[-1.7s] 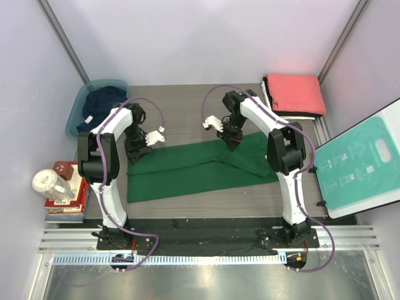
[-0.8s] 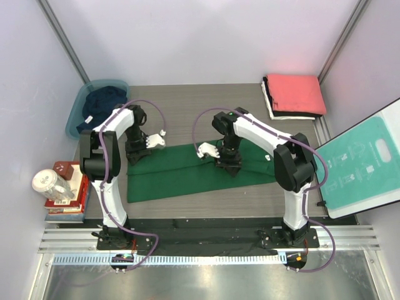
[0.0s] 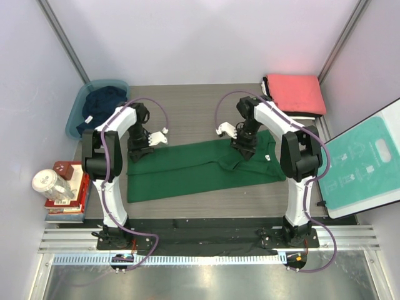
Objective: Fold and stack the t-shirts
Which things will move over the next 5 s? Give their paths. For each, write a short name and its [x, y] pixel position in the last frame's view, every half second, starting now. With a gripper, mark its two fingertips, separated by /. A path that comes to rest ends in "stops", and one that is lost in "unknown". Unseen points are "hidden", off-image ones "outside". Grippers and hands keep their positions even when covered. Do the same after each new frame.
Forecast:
green t-shirt: [206, 167] [206, 167] [206, 167] [206, 167] [207, 167] [207, 167] [207, 167] [207, 167] [210, 152] [210, 143] [210, 143]
robot's left gripper: [136, 155]/[136, 163] [136, 152]/[136, 160] [136, 152]/[136, 160] [137, 153]/[136, 160] [137, 153]/[136, 161] [139, 153]/[138, 162] [136, 157]/[136, 165] [135, 157]/[136, 165] [136, 143]/[139, 154] [136, 130]/[140, 142] [134, 132]/[135, 134]
robot's right gripper: [246, 160]/[246, 153] [243, 163]/[243, 156] [240, 163]/[240, 163] [235, 175]/[234, 172] [245, 173]/[244, 168] [253, 147]/[255, 143] [260, 139]/[263, 135] [259, 138]/[263, 135] [255, 116]/[258, 112] [244, 97]/[247, 93] [225, 93]/[225, 93]

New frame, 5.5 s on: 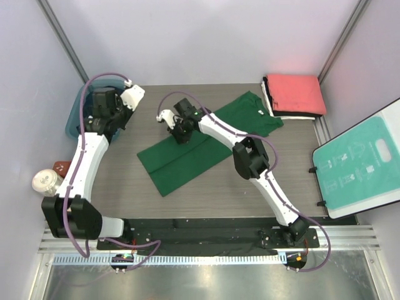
green t-shirt: [210, 143] [211, 146] [219, 155] [227, 164] [233, 170] [233, 170] [232, 169] [221, 156] [217, 147] stops
robot's left gripper: [125, 115]/[125, 115] [118, 111]/[118, 111] [121, 110]/[121, 110] [125, 110]/[125, 110] [134, 112]/[134, 112] [138, 116]/[138, 116] [138, 113]/[138, 113] [139, 115]/[139, 115] [140, 115]/[140, 115] [142, 113]/[142, 113] [144, 113]/[144, 113]
robot's right gripper: [178, 143]/[178, 143] [179, 153]/[179, 153] [211, 175]/[211, 175] [218, 183]/[218, 183] [230, 110]/[230, 110] [244, 109]/[244, 109] [245, 120]/[245, 120] [231, 103]/[231, 103] [220, 94]/[220, 94] [225, 83]/[225, 83] [249, 101]/[249, 101]

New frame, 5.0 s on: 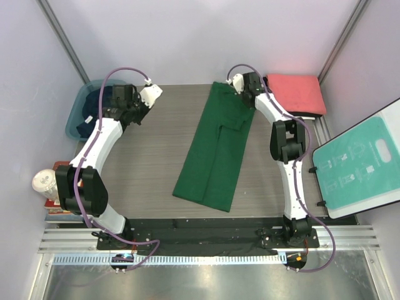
green t-shirt: [217, 147] [219, 144] [229, 138] [229, 139] [229, 139] [229, 139] [229, 139] [229, 139] [228, 139] [225, 141] [221, 153]
robot's left gripper: [144, 113]/[144, 113] [144, 108]/[144, 108] [145, 110]/[145, 110] [171, 134]/[172, 139] [191, 163]/[182, 183] [194, 173]/[183, 190] [199, 170]/[190, 184] [198, 175]/[193, 183] [195, 182]/[195, 182] [187, 185]/[187, 185] [178, 202]/[177, 203]
robot's right gripper: [250, 103]/[250, 103] [243, 106]/[243, 106] [251, 96]/[251, 96] [242, 108]/[253, 93] [254, 181]/[253, 162] [257, 205]/[250, 187] [245, 194]/[240, 179] [243, 193]/[241, 187] [243, 193]/[243, 191] [238, 187]/[238, 187] [242, 202]/[242, 202]

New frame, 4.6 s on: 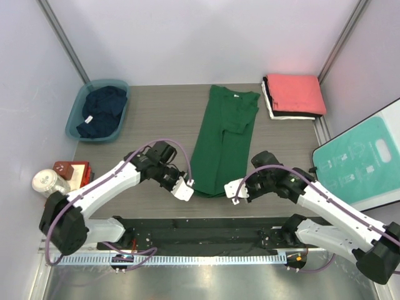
green t-shirt: [224, 142] [220, 154] [220, 154] [221, 153] [221, 151] stops
robot's left gripper: [185, 187]/[185, 187] [178, 202]/[178, 202] [187, 188]/[187, 188] [190, 172]/[190, 172] [193, 163]/[192, 163] [195, 156]/[195, 156] [196, 153]/[196, 153] [197, 126]/[196, 141] [196, 135]/[196, 135] [192, 155]/[192, 155] [196, 151]/[196, 151]
robot's right gripper: [238, 189]/[238, 189] [242, 202]/[242, 202] [242, 195]/[242, 195] [239, 181]/[239, 181] [242, 165]/[242, 165] [241, 159]/[241, 159] [240, 155]/[240, 154] [244, 140]/[246, 126] [237, 136]/[237, 136] [231, 160]/[231, 160] [231, 152]/[231, 152]

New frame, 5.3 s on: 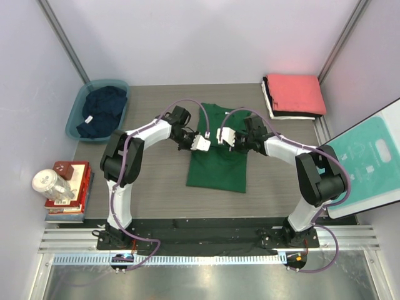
robot's left gripper: [197, 150]/[197, 150] [199, 147]/[199, 147] [198, 145]/[198, 145] [195, 139]/[195, 139] [193, 143]/[193, 144] [190, 151]/[184, 168] [196, 175]/[184, 189] [199, 175]/[188, 187] [199, 174]/[190, 184] [198, 174]/[192, 181] [195, 178]/[195, 178]
robot's right gripper: [232, 146]/[232, 146] [234, 142]/[234, 142] [223, 146]/[223, 146] [223, 154]/[223, 154] [224, 142]/[224, 142] [233, 160]/[234, 141] [242, 206]/[236, 188] [236, 197]/[233, 179] [235, 192]/[232, 176] [237, 192]/[235, 180] [238, 190]/[238, 190]

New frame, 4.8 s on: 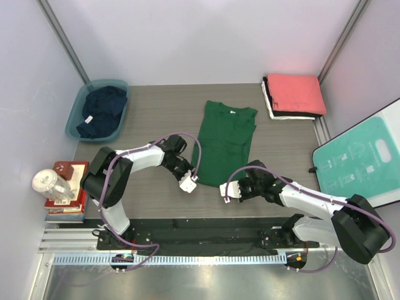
green t-shirt: [223, 146] [221, 151] [213, 165] [211, 172] [210, 172] [209, 171] [209, 169] stops
robot's left gripper: [195, 177]/[195, 178] [191, 179]/[190, 179] [183, 190]/[182, 190] [186, 180]/[186, 181] [187, 170]/[187, 170] [187, 163]/[187, 163] [191, 147]/[190, 150] [192, 128]/[189, 149] [193, 151]/[193, 151] [191, 153]/[191, 153] [211, 144]/[205, 162]
robot's right gripper: [237, 189]/[237, 188] [237, 190]/[237, 189] [238, 197]/[238, 196] [241, 195]/[240, 194] [238, 168]/[238, 167] [236, 158]/[235, 158] [237, 155]/[235, 146] [239, 137]/[242, 126] [226, 166]/[226, 166] [222, 160]/[227, 152] [235, 155]/[246, 160]

